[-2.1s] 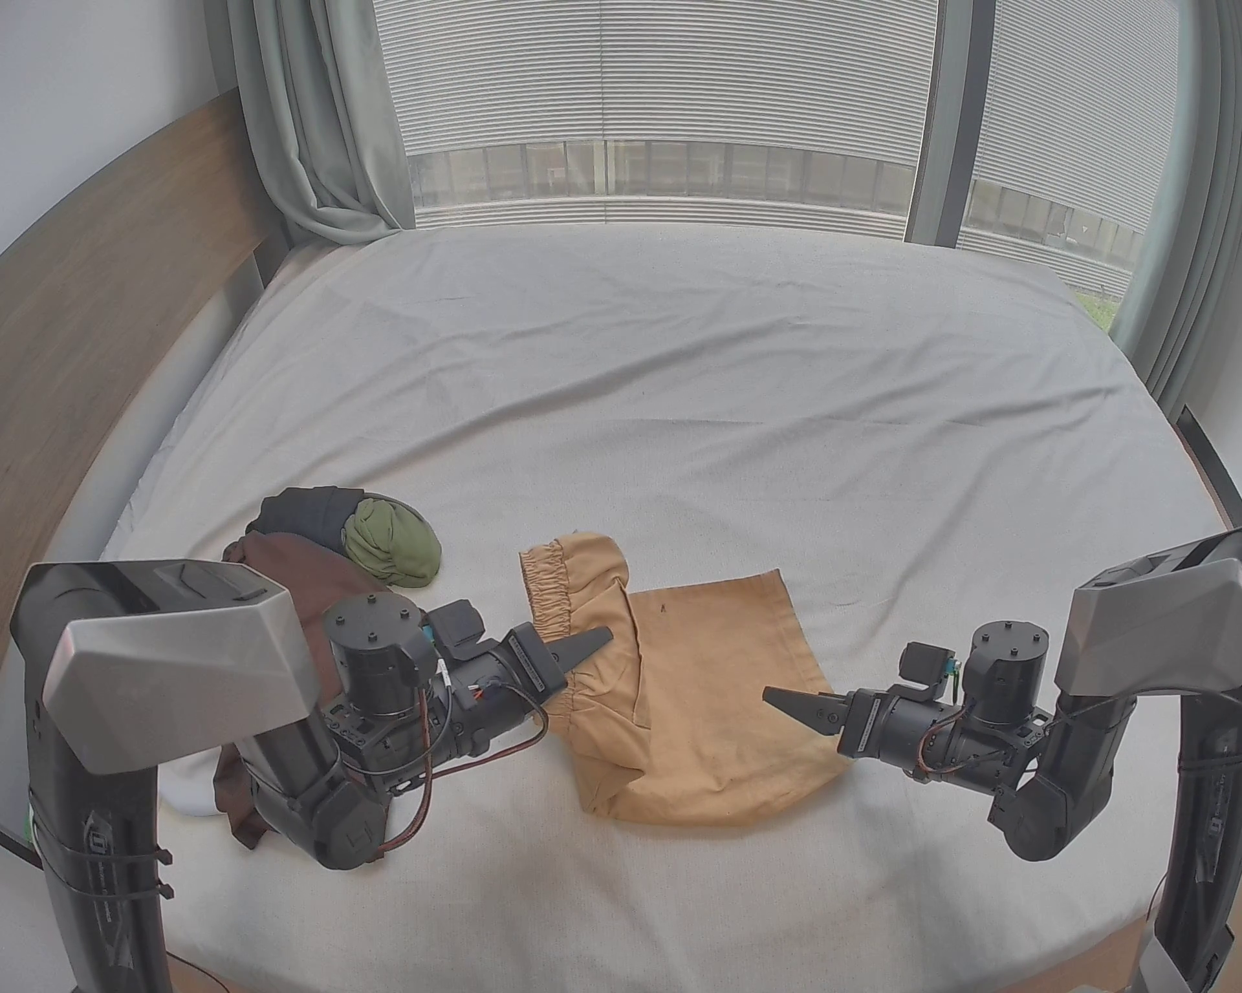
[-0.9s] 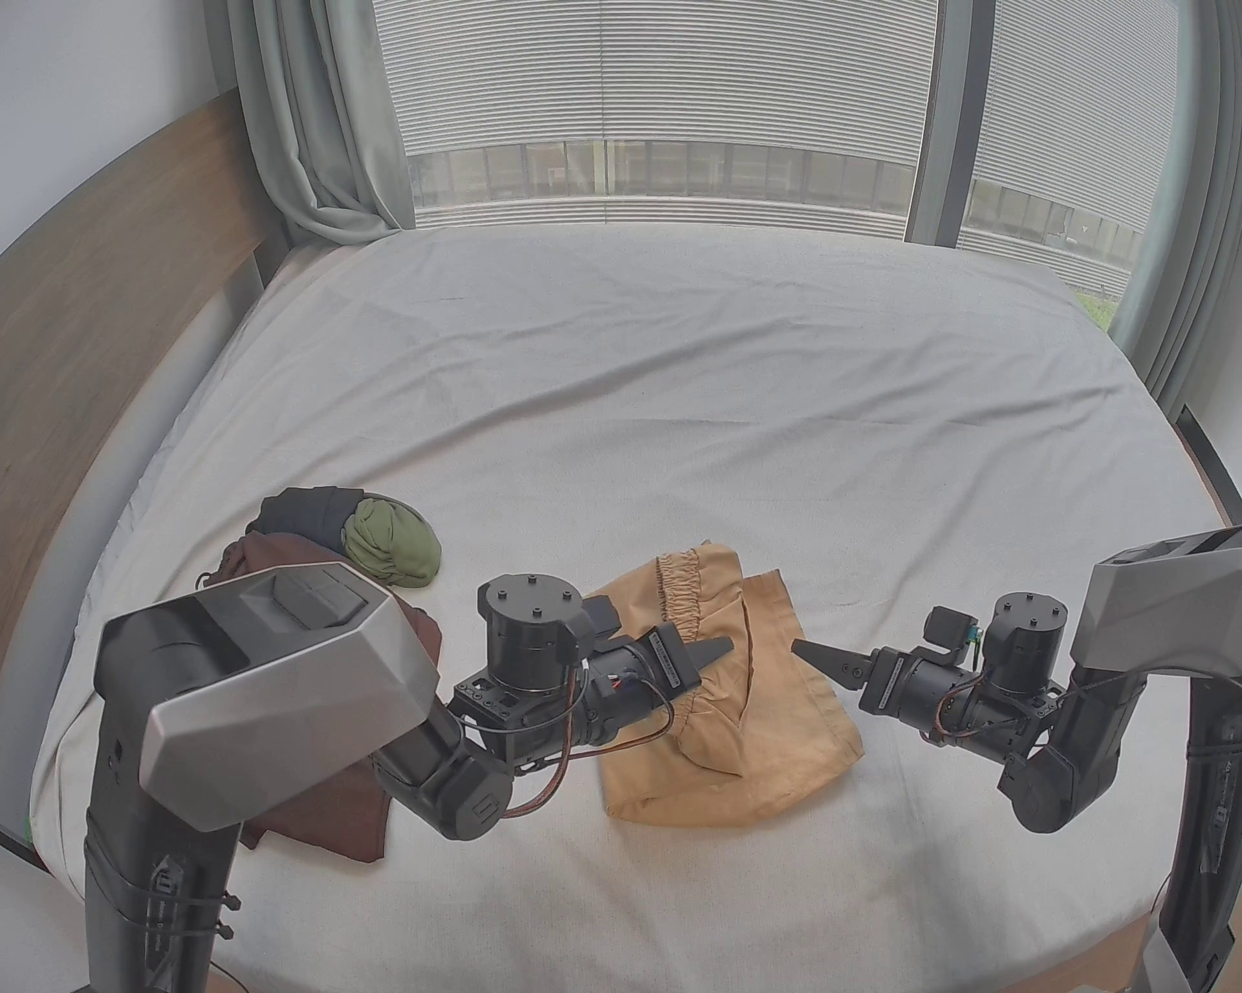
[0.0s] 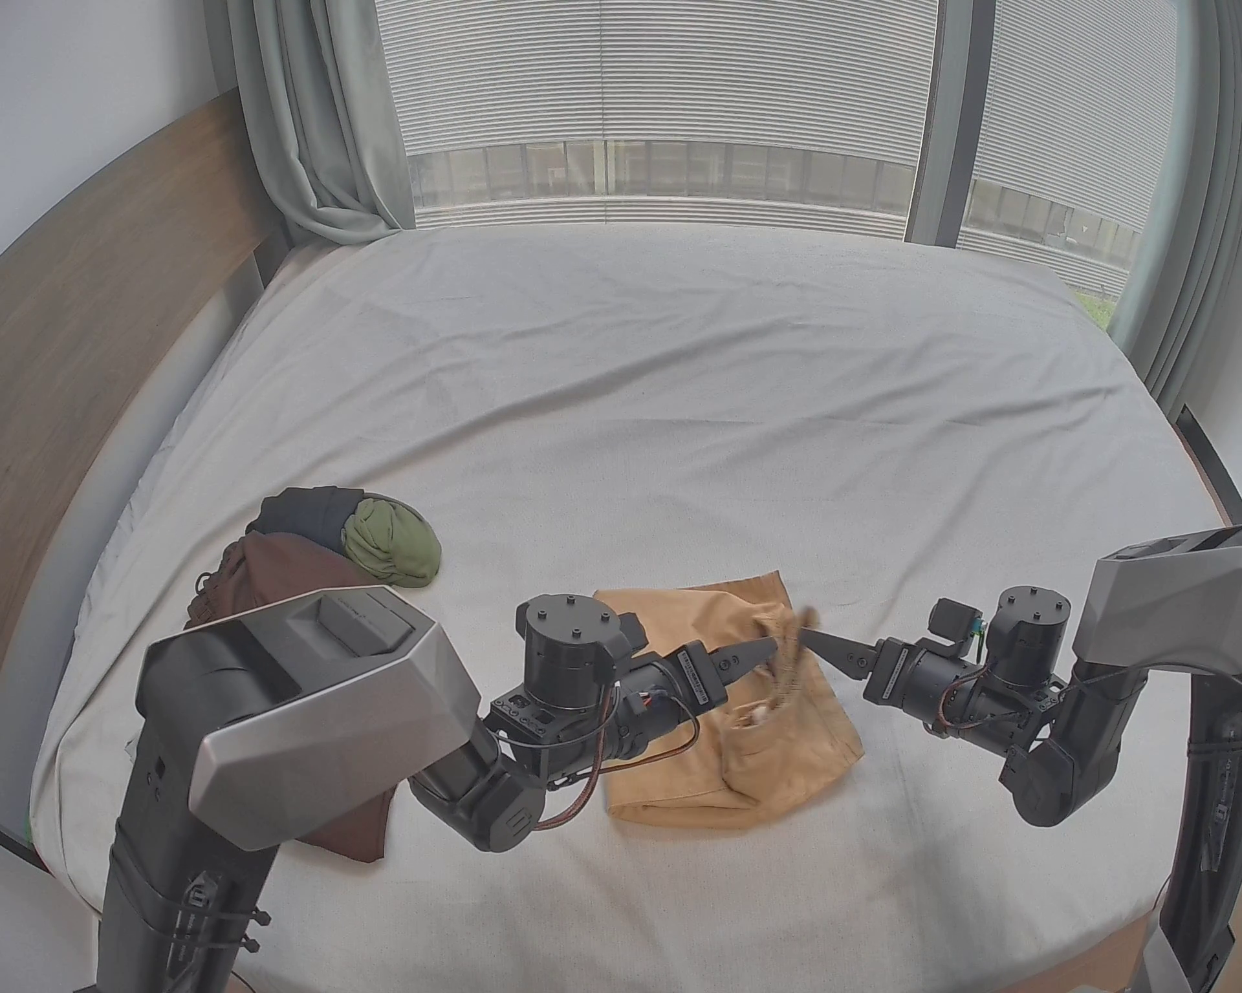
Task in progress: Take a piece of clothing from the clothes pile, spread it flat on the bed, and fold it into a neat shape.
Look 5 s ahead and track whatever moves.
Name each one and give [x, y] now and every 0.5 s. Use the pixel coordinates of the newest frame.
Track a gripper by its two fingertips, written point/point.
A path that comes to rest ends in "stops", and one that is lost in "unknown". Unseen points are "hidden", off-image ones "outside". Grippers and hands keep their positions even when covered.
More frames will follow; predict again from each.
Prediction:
robot's left gripper: [716, 671]/[770, 642] [651, 686]/[718, 661] [551, 673]/[613, 645] [465, 677]/[520, 655] [409, 679]/[477, 701] [389, 723]/[463, 773] [390, 743]/[464, 794] [392, 750]/[466, 801] stops
robot's right gripper: [805, 630]/[854, 641] [797, 642]/[847, 653] [779, 662]/[831, 669] [763, 674]/[817, 679] [759, 693]/[817, 693] [799, 724]/[860, 711] [805, 755]/[864, 745] [786, 748]/[843, 742] [757, 749]/[811, 746] [774, 751]/[787, 750] [747, 711]/[760, 710]

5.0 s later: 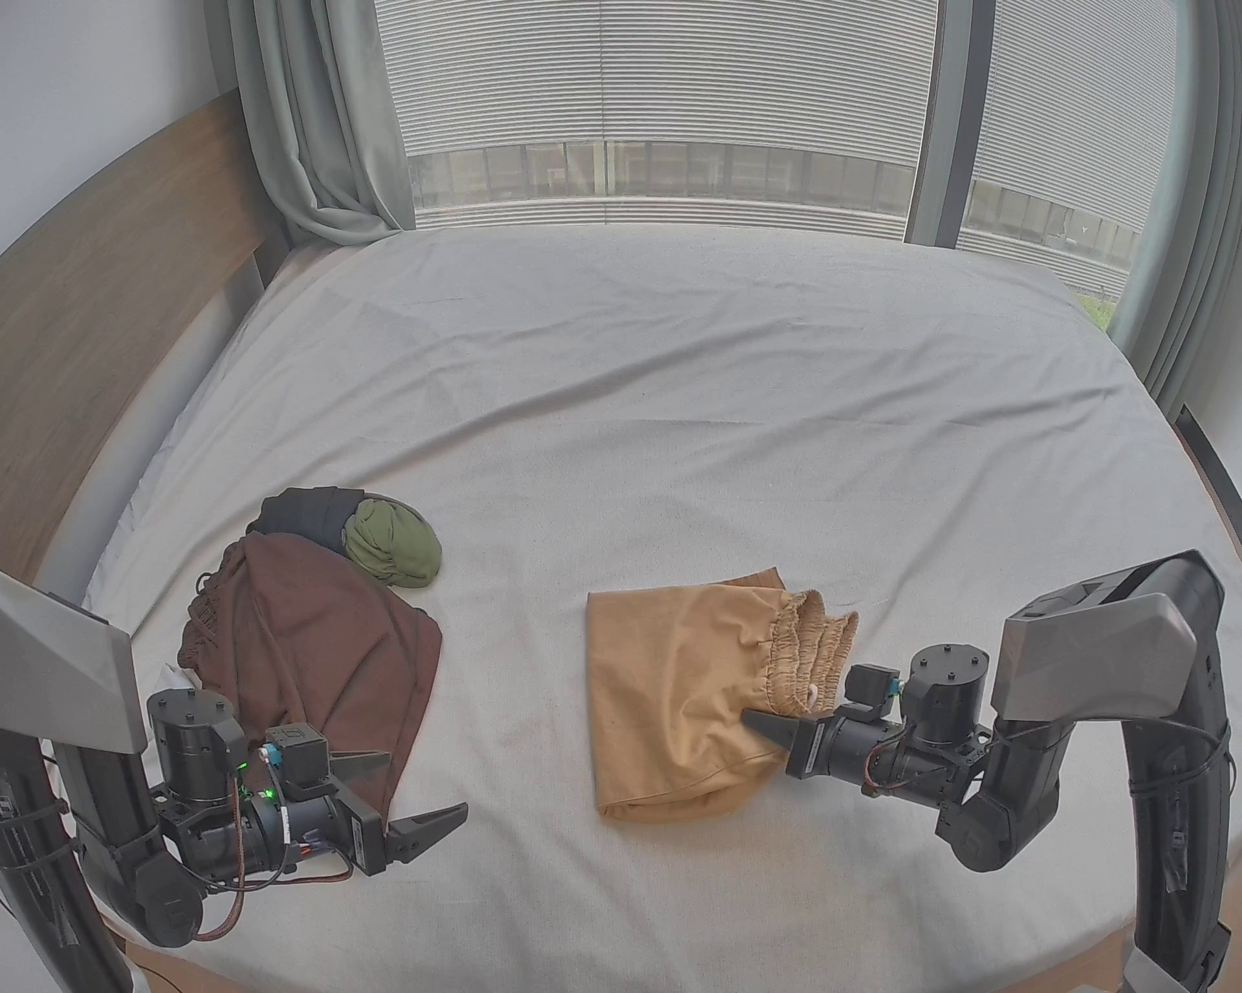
tan shorts: [706, 689] [695, 652] [693, 642] [687, 630] [677, 584] [668, 535] [660, 495] [657, 473] [661, 484] [671, 522] [683, 543]
robot's right gripper: [747, 711]/[760, 710] [723, 648]/[736, 645] [714, 631]/[727, 628] [706, 614]/[720, 611] [697, 557]/[710, 556] [685, 498]/[698, 500] [674, 460]/[688, 463] [674, 433]/[687, 436] [680, 418]/[694, 422] [694, 524]/[707, 526] [738, 591]/[750, 593]

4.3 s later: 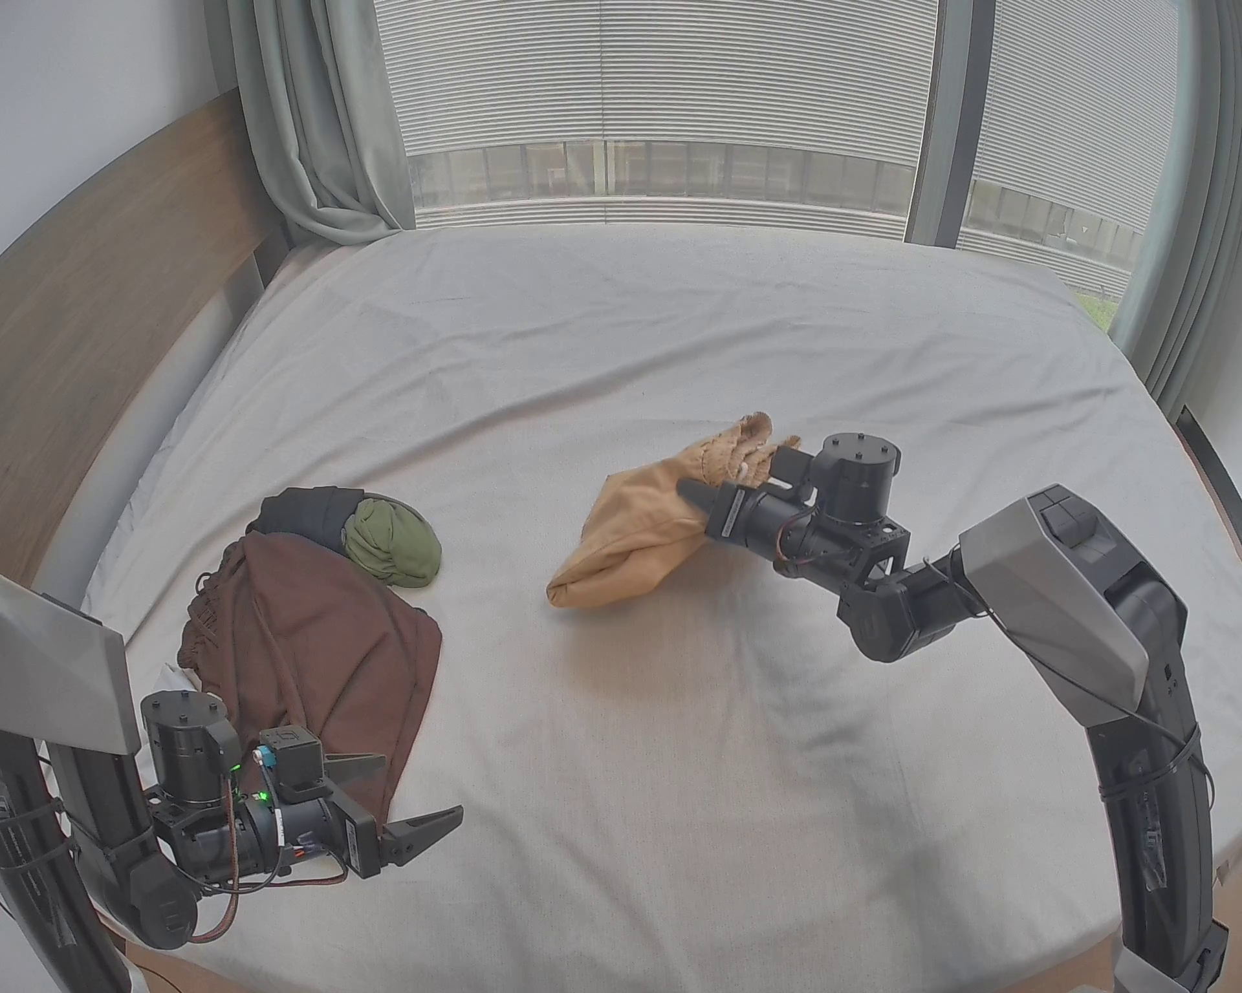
tan shorts: [666, 514] [678, 535] [691, 556] [701, 573] stops
robot's left gripper: [385, 758]/[458, 810] [386, 760]/[459, 812] [387, 762]/[460, 814] [387, 763]/[460, 815] [387, 763]/[460, 815] [386, 761]/[459, 813] [386, 761]/[459, 813] [393, 748]/[464, 800] [375, 675]/[450, 741] [268, 706]/[335, 798] [194, 831]/[257, 951]
robot's right gripper: [684, 480]/[698, 483] [723, 576]/[736, 578] [744, 604]/[756, 606] [751, 606]/[768, 609] [777, 542]/[834, 557] [751, 500]/[811, 515] [728, 571]/[787, 582] [747, 570]/[807, 582] [852, 537]/[918, 542] [1020, 555]/[1071, 548] [1175, 680]/[1200, 646]

